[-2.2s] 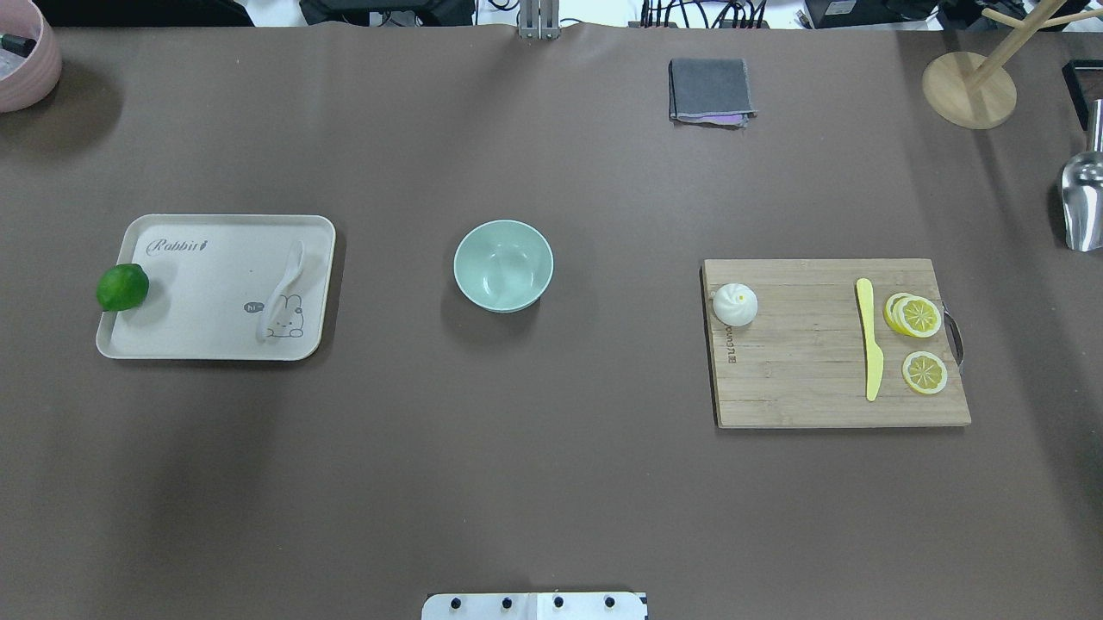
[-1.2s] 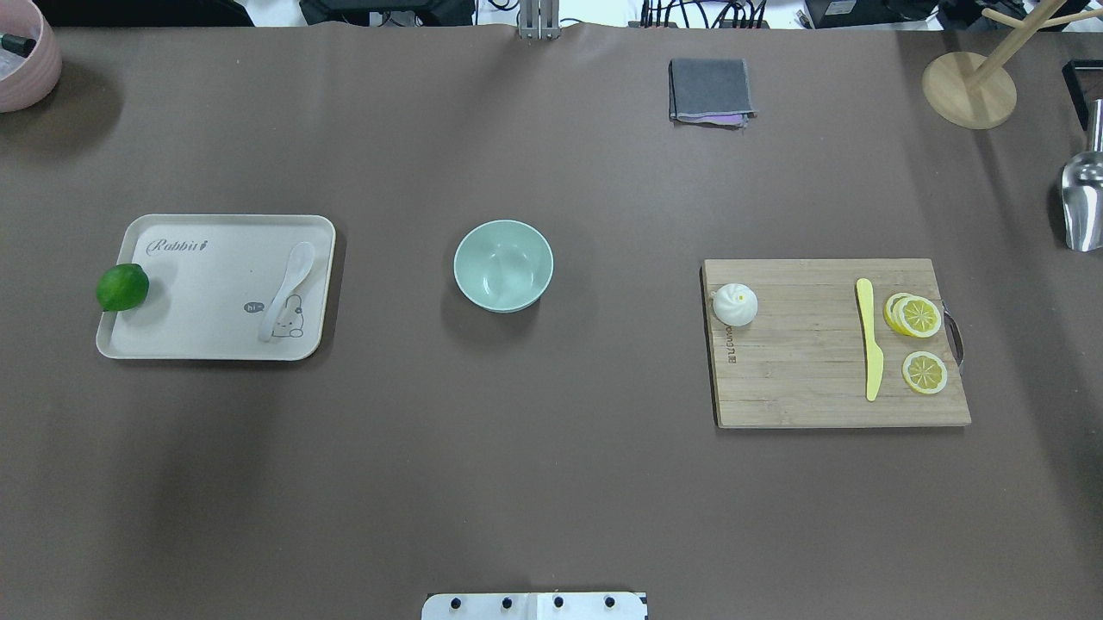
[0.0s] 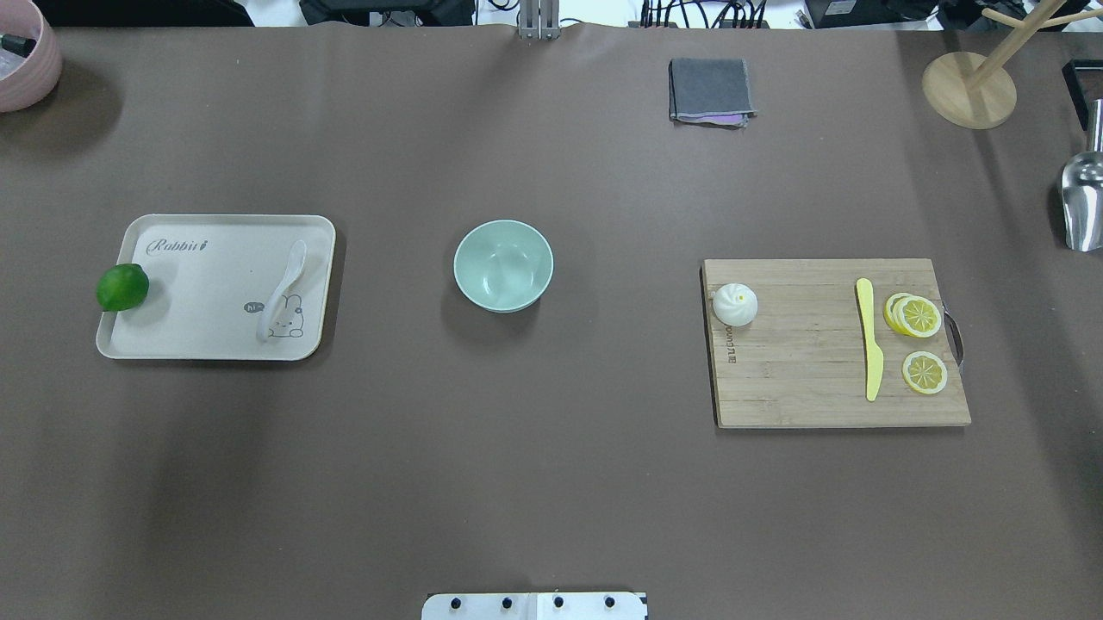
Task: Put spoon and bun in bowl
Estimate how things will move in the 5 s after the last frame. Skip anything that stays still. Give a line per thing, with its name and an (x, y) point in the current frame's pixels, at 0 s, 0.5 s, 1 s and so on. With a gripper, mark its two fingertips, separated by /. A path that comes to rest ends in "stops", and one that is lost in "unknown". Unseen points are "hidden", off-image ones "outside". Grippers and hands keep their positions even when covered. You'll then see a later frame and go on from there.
robot's left gripper: outside outside outside outside outside outside/(49, 159) (144, 157)/(202, 166) (252, 192)/(303, 213) (258, 227)/(308, 251) (256, 274)/(304, 299) (240, 298)/(283, 321)
robot's right gripper: outside outside outside outside outside outside outside outside outside (1101, 201)/outside (1082, 199)/outside

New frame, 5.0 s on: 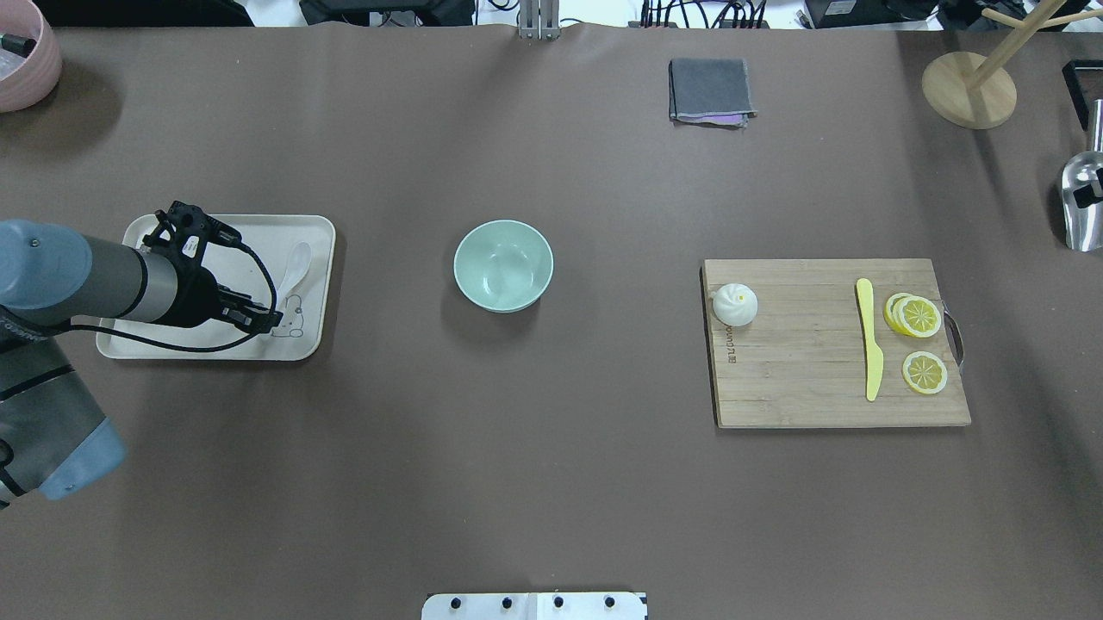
white ceramic spoon: (288, 289) (288, 289) (288, 289) (288, 289) (289, 289) (294, 284) (299, 257) (344, 229) (379, 213) (405, 215) (420, 225)
robot's left gripper: (242, 299)/(283, 321) (265, 309)/(288, 322) (271, 306)/(295, 319) (273, 304)/(298, 317) (275, 303)/(298, 315) (280, 304)/(291, 309) (279, 274)/(288, 279) (334, 246)/(344, 249) (371, 232)/(381, 236) (391, 236)/(401, 239) (413, 248)/(422, 251)
robot's right gripper: (1081, 199)/outside (1071, 199)/outside (1071, 201)/outside (1062, 205)/outside (1030, 202)/(1089, 195) (1011, 197)/(1071, 192) (998, 200)/(1057, 194) (926, 218)/(983, 211) (847, 228)/(907, 224) (778, 256)/(838, 252) (733, 281)/(793, 278)

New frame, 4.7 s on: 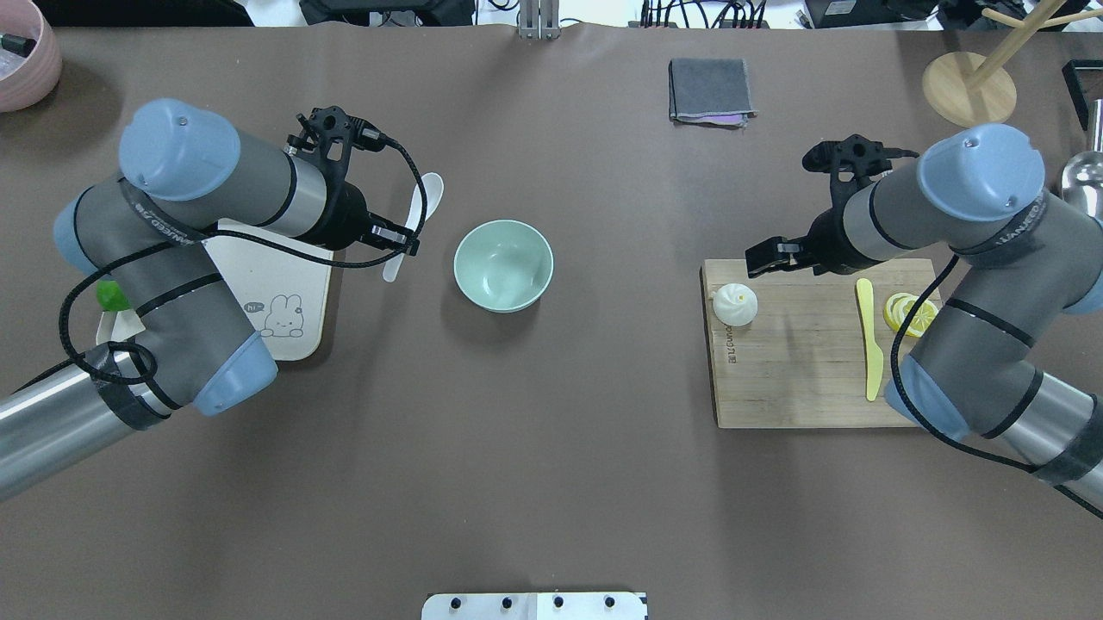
white ceramic spoon: (415, 220) (425, 228) (428, 230) (434, 235) (465, 256) (484, 272) (493, 284) stops
white steamed bun: (736, 305) (736, 305) (736, 303) (734, 291) (724, 259) (718, 249) (707, 246) (640, 229) (554, 233) (503, 252) (498, 258)
robot's left gripper: (404, 243)/(414, 247) (415, 249)/(424, 253) (417, 252)/(426, 256) (422, 255)/(431, 259) (456, 280)/(466, 284) (473, 288)/(484, 292) (447, 255)/(496, 274) (323, 180)/(375, 208) (157, 123)/(213, 152) (88, 122)/(149, 149) (76, 125)/(137, 153)
robot's right gripper: (753, 268)/(813, 265) (719, 293)/(780, 289) (712, 300)/(762, 296) (733, 284)/(742, 284) (726, 249)/(732, 249) (721, 243)/(725, 243) (710, 239)/(714, 239) (640, 220)/(644, 220) (551, 217)/(555, 217) (494, 242)/(498, 242) (471, 234)/(514, 231)

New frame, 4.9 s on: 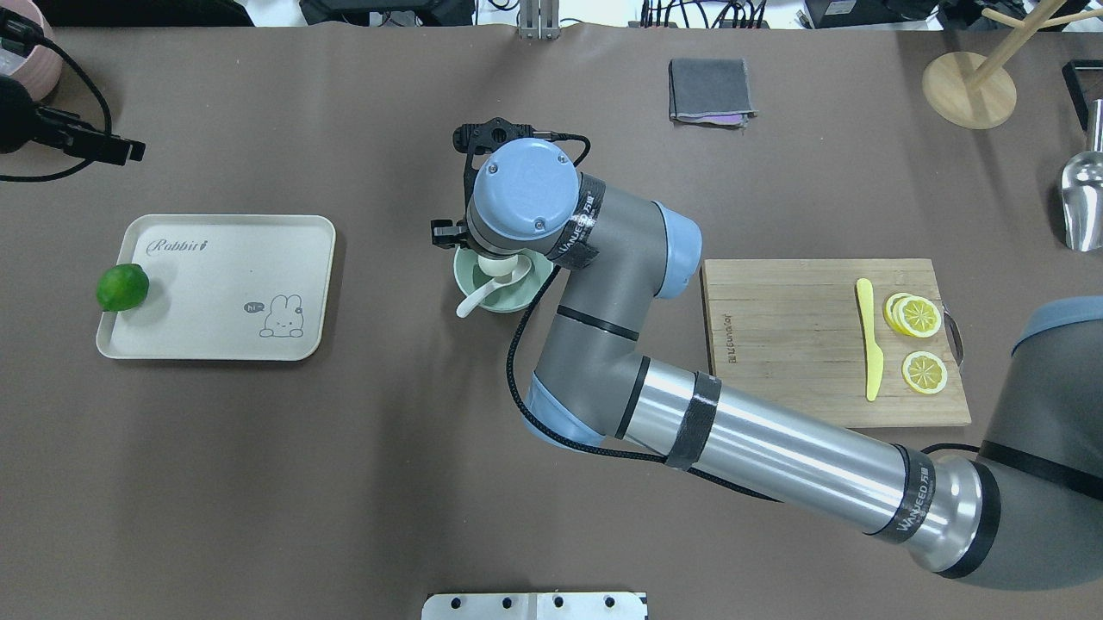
robot's left gripper: (78, 124)/(139, 152) (49, 133)/(112, 159) outside/(38, 190) outside outside outside outside outside outside outside outside
robot's right gripper: (471, 240)/(501, 238) (577, 211)/(641, 196) (743, 169)/(803, 146) (929, 131)/(994, 109) outside outside outside outside outside outside outside

